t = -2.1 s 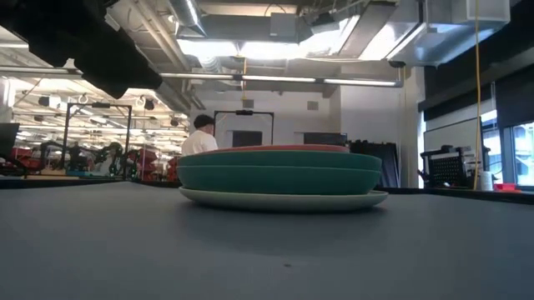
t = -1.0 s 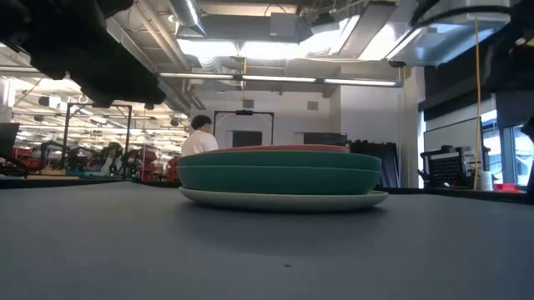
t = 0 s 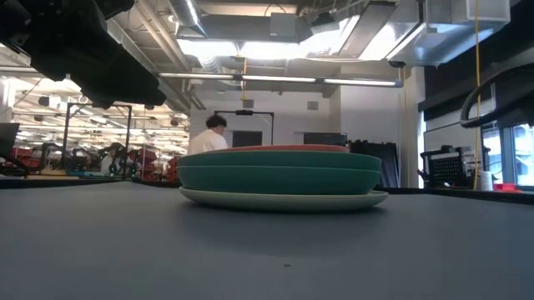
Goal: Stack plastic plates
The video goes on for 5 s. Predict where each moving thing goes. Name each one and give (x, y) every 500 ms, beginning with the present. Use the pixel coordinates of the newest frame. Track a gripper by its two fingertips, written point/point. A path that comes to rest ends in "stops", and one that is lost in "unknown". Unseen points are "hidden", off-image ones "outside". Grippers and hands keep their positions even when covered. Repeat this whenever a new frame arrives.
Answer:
translucent teal plastic plate: hidden hidden hidden (521, 191) (451, 140) (296, 94) (274, 132) hidden hidden hidden hidden
robot's left gripper: (163, 99)/(157, 87) (163, 101)/(156, 89) (166, 100)/(160, 89) (166, 100)/(160, 89) (166, 100)/(160, 89) (166, 100)/(160, 89) (165, 101)/(159, 89) (165, 100)/(159, 89) (88, 122)/(58, 107) outside outside
robot's right gripper: outside outside outside outside (451, 85)/(450, 86) (321, 69)/(321, 70) (303, 120)/(303, 120) (303, 135)/(309, 136) (331, 77)/(332, 79) (387, 90)/(375, 89) (384, 103)/(373, 101)

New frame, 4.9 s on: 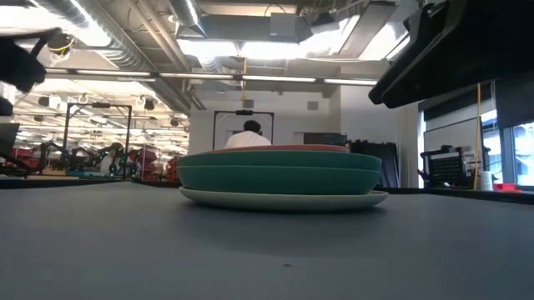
translucent teal plastic plate: hidden hidden hidden hidden hidden hidden hidden (206, 82) (226, 101) (252, 126) (262, 137)
robot's left gripper: outside outside outside outside outside outside outside (155, 67)/(155, 67) (224, 74)/(225, 73) (230, 97)/(231, 97) (238, 122)/(239, 121)

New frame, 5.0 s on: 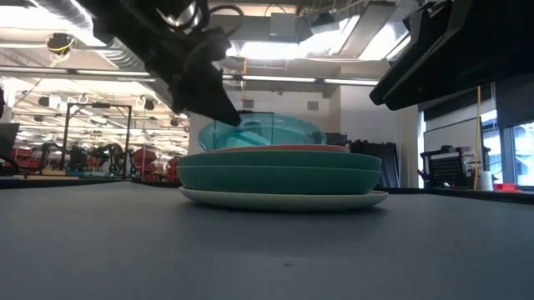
robot's left gripper: (238, 122)/(239, 121) (244, 134)/(249, 132) (229, 99)/(232, 95) (217, 95)/(215, 94) (176, 62)/(176, 62) (158, 62)/(158, 62) (145, 69)/(145, 69) (138, 68)/(138, 68) stops
robot's right gripper: (385, 106)/(374, 101) (385, 106)/(374, 102) (383, 102)/(372, 98) (395, 118)/(385, 112) (367, 104)/(366, 104) (392, 98)/(392, 99) (409, 88)/(409, 89) (422, 83)/(421, 83) stops

